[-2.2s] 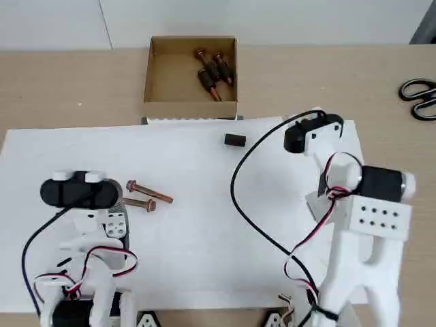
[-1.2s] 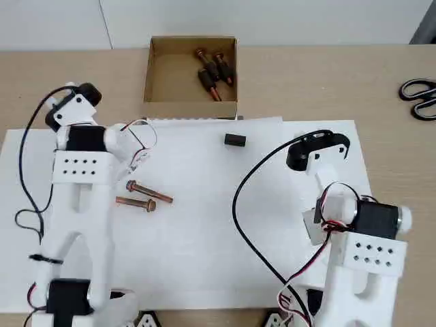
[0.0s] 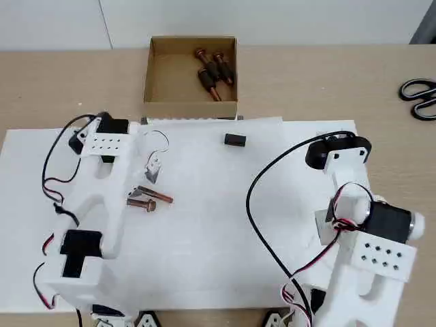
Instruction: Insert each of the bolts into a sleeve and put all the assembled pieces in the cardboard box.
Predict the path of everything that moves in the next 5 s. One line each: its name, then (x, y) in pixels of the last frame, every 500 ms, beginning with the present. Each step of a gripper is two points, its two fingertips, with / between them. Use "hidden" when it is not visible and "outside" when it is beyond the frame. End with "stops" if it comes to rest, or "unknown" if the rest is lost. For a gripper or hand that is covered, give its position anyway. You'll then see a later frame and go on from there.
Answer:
copper-coloured bolt: (149, 191) (149, 191) (148, 191) (144, 173) (137, 158) (121, 154) (118, 151) (134, 157) (161, 174) (181, 183) (187, 185)
black cylindrical sleeve: hidden hidden hidden hidden hidden hidden hidden hidden (220, 206) (207, 212) (205, 209)
left gripper: (129, 196)/(154, 183) (127, 193)/(150, 179) (128, 193)/(151, 181) (128, 172)/(143, 162) (126, 152)/(135, 146) (114, 142)/(124, 140) (110, 137)/(121, 136) (121, 145)/(133, 142) (145, 162)/(159, 156) (165, 170)/(181, 165) (170, 172)/(186, 167)
right gripper: (330, 214)/(342, 211) (330, 214)/(342, 211) (330, 214)/(342, 211) (334, 210)/(346, 207) (334, 205)/(347, 202) (321, 202)/(335, 197) (316, 200)/(330, 195) (275, 202)/(288, 196) (217, 211)/(228, 202) (204, 218)/(213, 208) (202, 215)/(212, 205)

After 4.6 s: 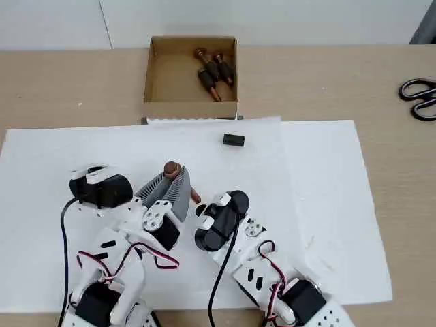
copper-coloured bolt: (184, 183) (187, 185) (192, 190) (196, 197) (200, 207) (205, 212) (206, 214) (233, 194) (253, 179) hidden hidden
black cylindrical sleeve: (204, 213) (206, 208) (205, 207) (205, 206) hidden (205, 208) (205, 210) (232, 191) (252, 176) hidden hidden
left gripper: (168, 171)/(183, 166) (170, 172)/(187, 168) (175, 176)/(193, 172) (181, 184)/(198, 180) (185, 195)/(202, 192) (184, 191)/(206, 205) (165, 176)/(195, 184) (137, 174)/(153, 176) (120, 175)/(125, 175) stops
right gripper: (202, 219)/(211, 208) (202, 214)/(212, 204) (201, 213)/(211, 203) (200, 212)/(211, 203) (199, 214)/(209, 204) (200, 214)/(211, 204) (200, 216)/(211, 205) (226, 195)/(238, 187) (238, 151)/(251, 143) (214, 80)/(226, 72) (206, 76)/(215, 67)

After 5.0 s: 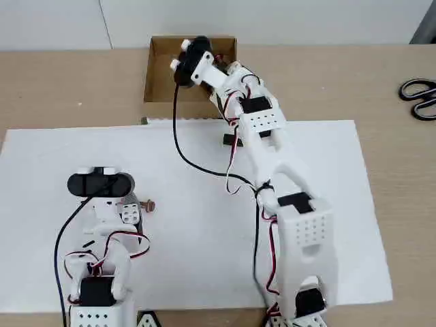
right gripper: (206, 76)/(215, 67) (204, 80)/(215, 63) (206, 84)/(218, 63) (216, 106)/(229, 86) (228, 135)/(234, 114) (232, 146)/(236, 128) (233, 149)/(236, 131) (233, 147)/(235, 133) (232, 143)/(234, 131) (249, 132)/(254, 121) (284, 133)/(293, 124)

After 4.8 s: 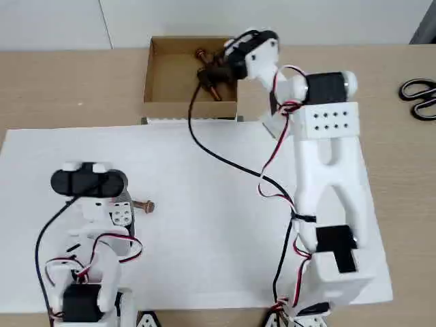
copper-coloured bolt: (132, 202) (132, 202) (132, 202) (132, 202) (132, 202) (132, 202) (132, 202) (132, 203) (131, 205) (130, 197) (125, 177)
left gripper: (113, 172)/(119, 172) (115, 174)/(119, 181) (117, 177)/(119, 191) (120, 180)/(119, 201) (125, 189)/(124, 208) (135, 195)/(134, 215) (136, 192)/(136, 211) (138, 191)/(137, 209) (140, 199)/(139, 214) (138, 192)/(139, 200) (133, 168)/(139, 176)
right gripper: (275, 123)/(283, 113) (297, 147)/(306, 140) (318, 172)/(329, 167) (335, 192)/(348, 189) (336, 191)/(348, 188) (336, 191)/(348, 188) (336, 191)/(348, 188) (336, 191)/(348, 188) (336, 191)/(348, 188) (332, 191)/(345, 187) (323, 190)/(336, 185)

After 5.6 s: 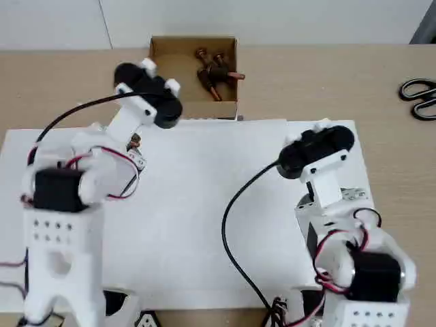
copper-coloured bolt: (120, 153) (127, 165) (140, 177) (169, 184) (180, 187) (181, 186) (185, 193) (191, 203) (195, 209) (195, 210) hidden
black cylindrical sleeve: hidden hidden (228, 193) (206, 207) (203, 208) (200, 212) hidden hidden hidden (194, 206) (198, 206)
left gripper: (128, 140)/(138, 147) (121, 154)/(134, 154) (123, 167)/(139, 162) (152, 174)/(169, 169) (163, 174)/(180, 169) (165, 174)/(182, 168) (169, 181)/(187, 176) (176, 190)/(193, 186) (180, 196)/(199, 196) (180, 195)/(202, 204) (161, 176)/(198, 185)
right gripper: (313, 189)/(326, 183) (267, 192)/(280, 184) (224, 199)/(235, 190) (202, 212)/(213, 203) (199, 213)/(210, 204) (196, 217)/(206, 207) (193, 217)/(203, 206) (192, 215)/(202, 204) stops

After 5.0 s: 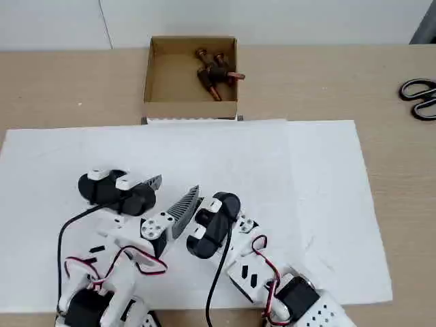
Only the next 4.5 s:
copper-coloured bolt: hidden (224, 196) (251, 175) hidden hidden hidden hidden hidden (201, 86) (201, 86)
black cylindrical sleeve: (198, 206) (222, 193) (251, 172) hidden hidden (194, 75) hidden hidden (196, 82) (196, 82)
left gripper: (161, 176)/(198, 185) (110, 173)/(118, 173) (126, 177)/(131, 177) (120, 176)/(125, 176) (114, 175)/(119, 174) (110, 174)/(116, 174) stops
right gripper: (193, 213)/(203, 202) (217, 198)/(229, 189) (243, 174)/(258, 167) (225, 136)/(238, 128) (206, 97)/(218, 89) (192, 77)/(202, 68) (188, 81)/(197, 60) (188, 82)/(196, 56) (200, 81)/(215, 57) (255, 95)/(277, 83)

